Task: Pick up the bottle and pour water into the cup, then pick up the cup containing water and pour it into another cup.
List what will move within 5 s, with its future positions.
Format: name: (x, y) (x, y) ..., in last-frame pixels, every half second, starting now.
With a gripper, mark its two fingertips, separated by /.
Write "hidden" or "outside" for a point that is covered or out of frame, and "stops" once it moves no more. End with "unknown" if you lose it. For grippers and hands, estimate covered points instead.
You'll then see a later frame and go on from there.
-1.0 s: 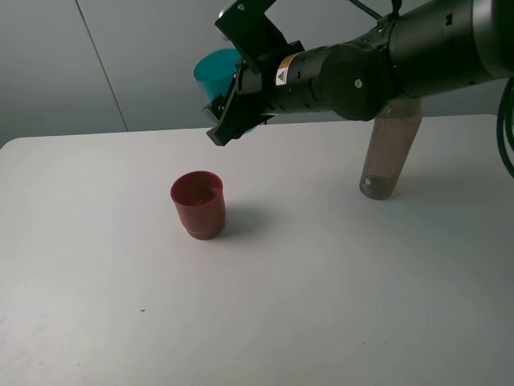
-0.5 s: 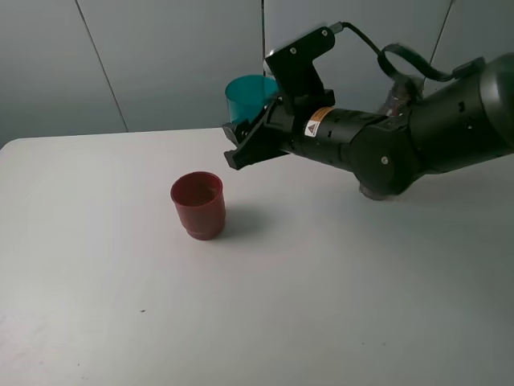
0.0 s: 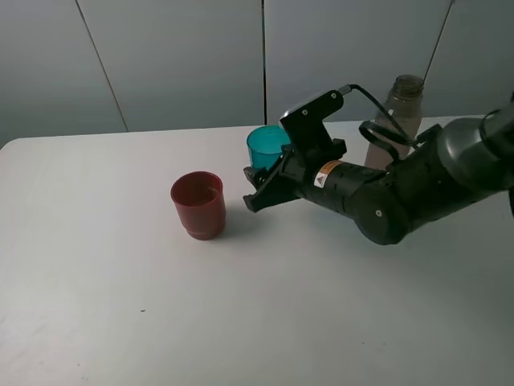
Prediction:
teal translucent cup: (270, 158) (276, 175) (281, 191) (283, 195) stops
black robot gripper: (245, 170)/(282, 153) (247, 187)/(287, 165) (249, 204)/(293, 177) (262, 200)/(288, 177) (280, 190)/(281, 173) (394, 217)/(387, 200) outside outside outside outside outside

